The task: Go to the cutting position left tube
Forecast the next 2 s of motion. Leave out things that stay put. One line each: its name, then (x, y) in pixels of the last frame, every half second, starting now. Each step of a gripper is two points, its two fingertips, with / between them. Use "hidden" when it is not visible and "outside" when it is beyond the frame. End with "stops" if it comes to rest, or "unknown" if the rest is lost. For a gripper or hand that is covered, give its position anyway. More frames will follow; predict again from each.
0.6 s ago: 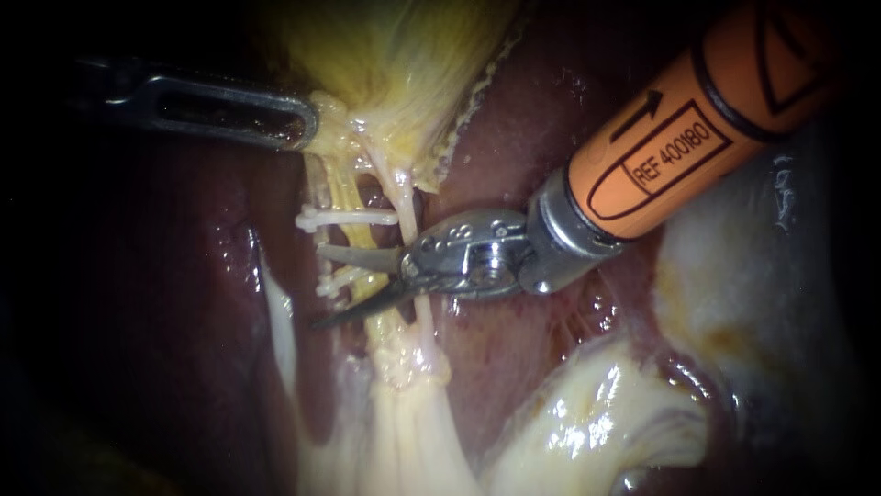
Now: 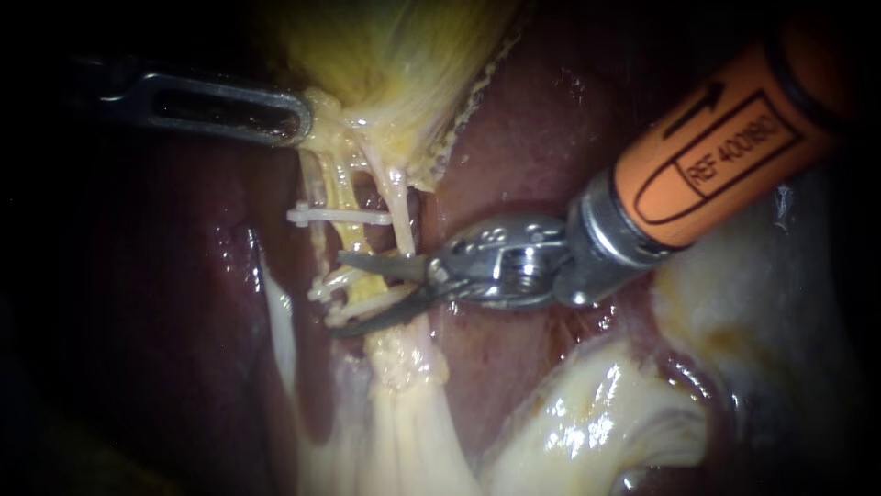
yellowish duct tube: (354, 255) (354, 255) (354, 255) (332, 256) (310, 256)
white surgical clip: (337, 215) (337, 215) (337, 215) (317, 215) (296, 215)
white surgical clip: (350, 273) (351, 274) (354, 273) (339, 270) (324, 267)
white surgical clip: (368, 304) (369, 304) (372, 302) (353, 305) (334, 308)
right gripper: (336, 256)/(332, 333) (373, 241)/(363, 313) (372, 219)/(361, 284) (314, 227)/(308, 290) (255, 234)/(254, 296)

